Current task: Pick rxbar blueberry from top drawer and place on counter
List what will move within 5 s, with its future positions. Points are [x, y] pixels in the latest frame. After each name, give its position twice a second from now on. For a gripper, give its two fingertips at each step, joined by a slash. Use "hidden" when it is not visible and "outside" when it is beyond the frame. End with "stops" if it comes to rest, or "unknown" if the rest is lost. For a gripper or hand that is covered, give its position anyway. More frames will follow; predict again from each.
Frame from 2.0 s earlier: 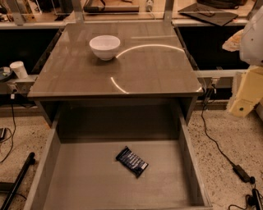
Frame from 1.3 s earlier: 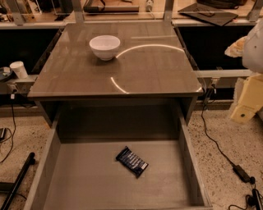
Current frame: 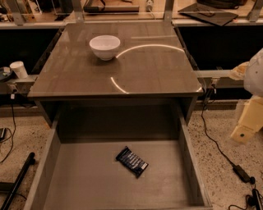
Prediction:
robot gripper with yellow fingers: [235, 143]/[229, 75] [227, 149]/[221, 83] [218, 154]/[213, 89] [210, 159]/[205, 95] [201, 163]/[197, 101] [194, 167]/[188, 105] [184, 171]/[177, 108] [174, 174]/[167, 113] [165, 177]/[159, 118] [159, 177]/[153, 121] [152, 179]/[149, 124]

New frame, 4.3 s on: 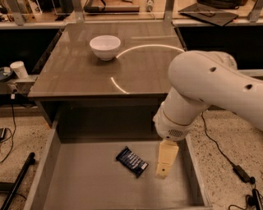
robot gripper with yellow fingers: [161, 177]/[155, 119] [154, 178]/[151, 123] [147, 180]/[147, 126] [142, 181]/[143, 129] [139, 182]/[142, 131] [137, 182]/[141, 132] [136, 182]/[141, 133] [134, 185]/[139, 137] [133, 188]/[137, 140] [133, 188]/[137, 142] [132, 187]/[136, 143]

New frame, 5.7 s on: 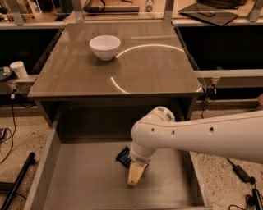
dark blue rxbar blueberry bar: [132, 162] [132, 162] [132, 163] [133, 161] [134, 157] [135, 152] [137, 148] [139, 145] [141, 139] [144, 134] [149, 129]
robot gripper with yellow fingers: [131, 185]/[136, 146] [132, 180]/[136, 152] [134, 173]/[136, 160] [134, 170]/[136, 158] [136, 167]/[137, 155] [137, 163]/[139, 150] [139, 159]/[141, 146] [141, 155]/[142, 143] [143, 150]/[144, 137] [145, 145]/[147, 132] [150, 140]/[152, 127]

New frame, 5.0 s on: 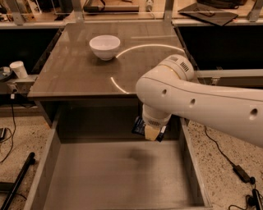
dark blue rxbar blueberry bar: [149, 129] [156, 127] [166, 125] [165, 122] [161, 116] [162, 116] [164, 113] [166, 104] [167, 94] [166, 88] [163, 84]
robot gripper with yellow fingers: [150, 140]/[152, 127] [157, 139]/[159, 125] [166, 137]/[167, 123] [165, 134]/[167, 120] [161, 127]/[162, 114] [161, 127]/[163, 114] [164, 123]/[165, 111] [166, 115]/[167, 102] [167, 105]/[168, 92] [165, 100]/[166, 86] [163, 94]/[164, 82]

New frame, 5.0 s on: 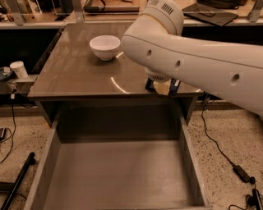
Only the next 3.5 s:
dark blue rxbar blueberry bar: [163, 84] [162, 82] [161, 82] [162, 79] [164, 81] stops
robot gripper with yellow fingers: [163, 94]/[164, 82] [162, 91]/[162, 80] [161, 91]/[162, 80] [161, 88]/[162, 77] [161, 91]/[162, 71] [161, 101]/[164, 62] [165, 100]/[167, 59] [172, 95]/[174, 55]

